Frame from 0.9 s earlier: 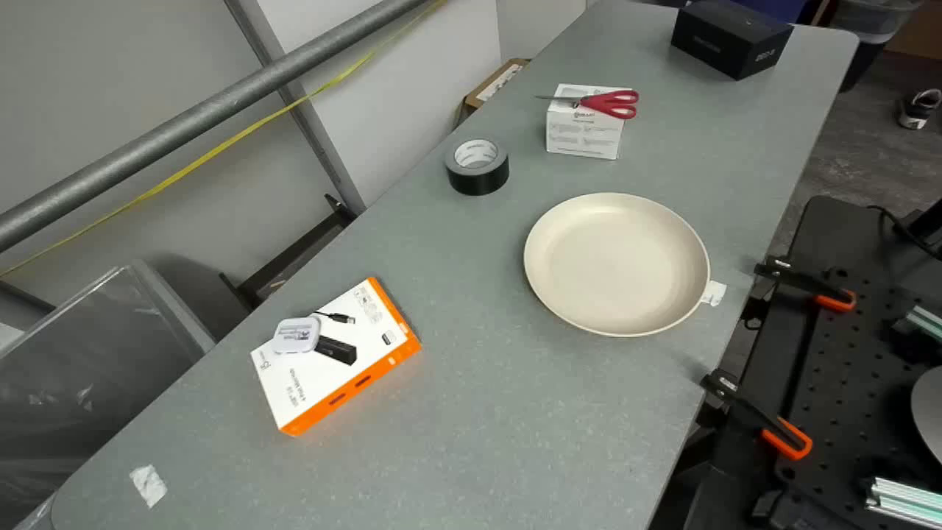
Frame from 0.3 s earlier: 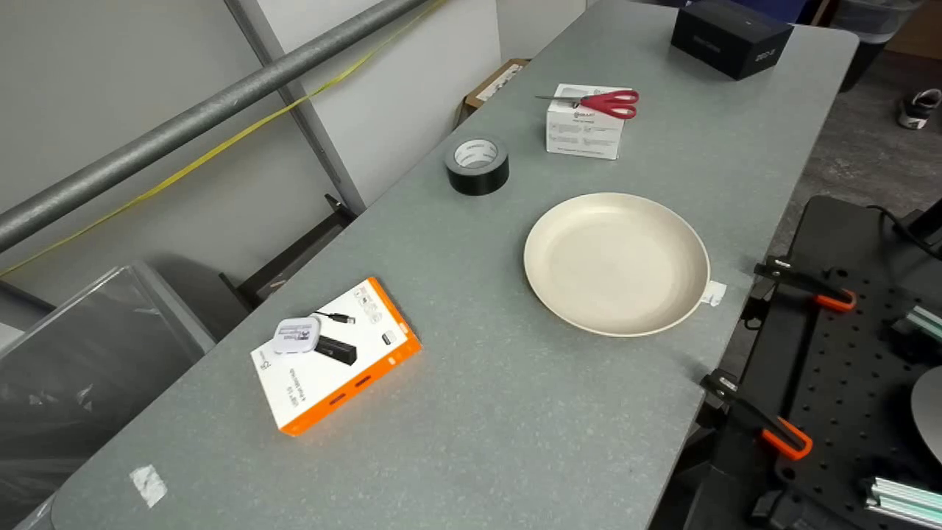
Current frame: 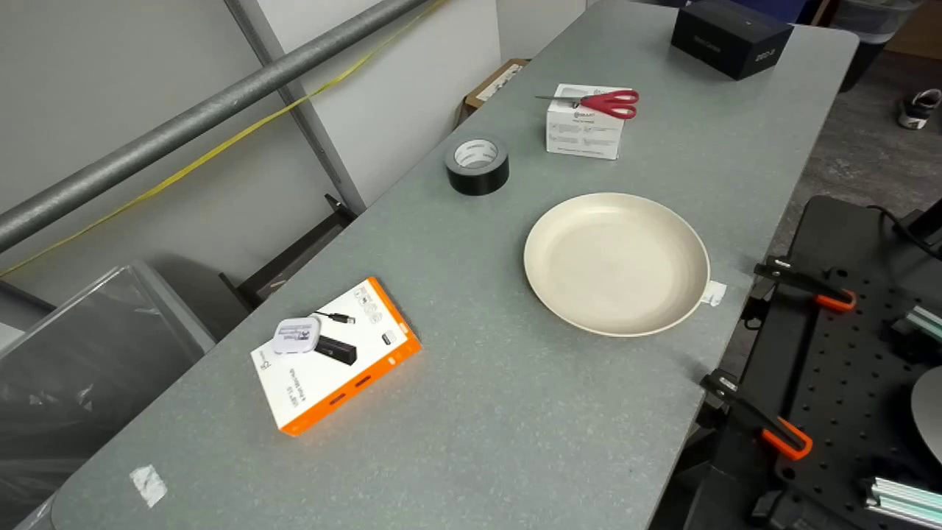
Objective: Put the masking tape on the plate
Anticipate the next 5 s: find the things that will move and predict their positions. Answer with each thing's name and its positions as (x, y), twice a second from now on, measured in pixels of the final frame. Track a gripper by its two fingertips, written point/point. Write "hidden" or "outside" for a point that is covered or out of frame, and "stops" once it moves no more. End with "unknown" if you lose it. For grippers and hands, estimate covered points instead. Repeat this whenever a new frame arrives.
robot gripper: outside outside outside outside outside outside (421, 105)/(471, 78) (423, 138)/(472, 114) (425, 167)/(472, 146) (436, 171)/(467, 157) (446, 176)/(462, 168)

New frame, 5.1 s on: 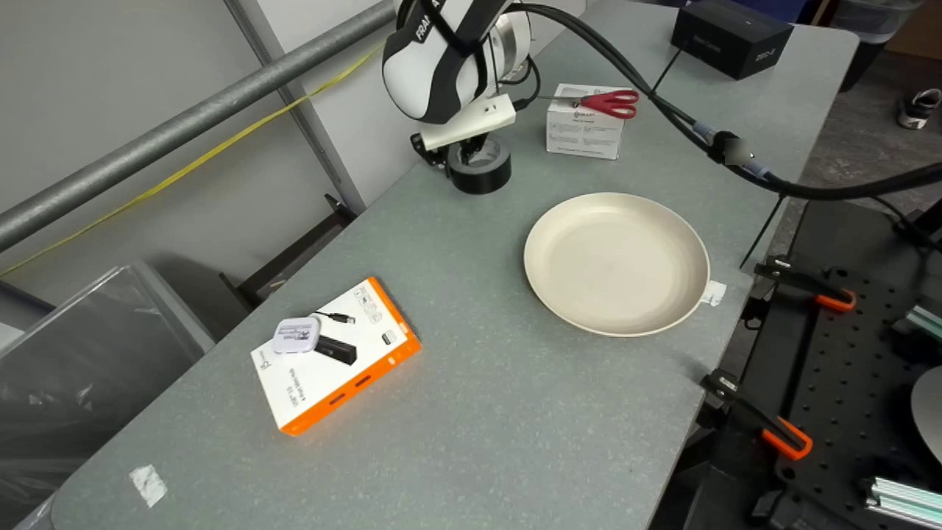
black tape roll: (478, 166) (470, 153) (467, 151) (507, 182) (515, 186) (553, 202) (599, 239) (606, 259) stops
robot gripper: (449, 177)/(461, 171) (438, 162)/(452, 153) (432, 166)/(450, 154) (473, 204)/(489, 189) (480, 210)/(497, 195) (520, 232)/(538, 213) (572, 269)/(586, 251) (583, 285)/(594, 269) (583, 291)/(597, 267) (577, 308)/(606, 259) (570, 309)/(603, 255)

